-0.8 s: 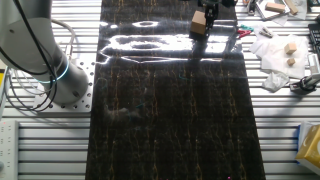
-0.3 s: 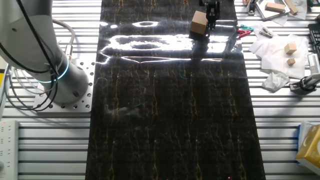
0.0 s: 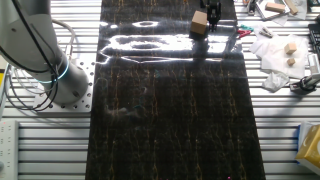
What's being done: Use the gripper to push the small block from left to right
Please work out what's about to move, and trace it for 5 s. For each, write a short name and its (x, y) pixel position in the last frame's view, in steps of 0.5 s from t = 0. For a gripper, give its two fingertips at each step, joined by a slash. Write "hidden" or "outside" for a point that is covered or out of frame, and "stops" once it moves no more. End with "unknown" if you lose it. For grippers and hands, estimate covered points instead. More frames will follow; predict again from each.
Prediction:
gripper: (214, 11)/(212, 32) (213, 13)/(211, 34) (214, 11)/(210, 32) (213, 9)/(208, 30) (212, 7)/(207, 27) (211, 6)/(207, 26) (211, 6)/(208, 26) (210, 8)/(211, 26) (211, 12)/(214, 30) (211, 17)/(215, 33) (210, 21)/(214, 36)

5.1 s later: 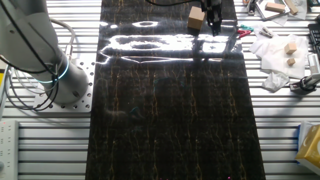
gripper: (209, 22)/(214, 37) (210, 24)/(215, 39) (215, 24)/(220, 39) (218, 23)/(223, 38) (218, 23)/(223, 38) (220, 24)/(225, 39) (222, 23)/(226, 37) stops

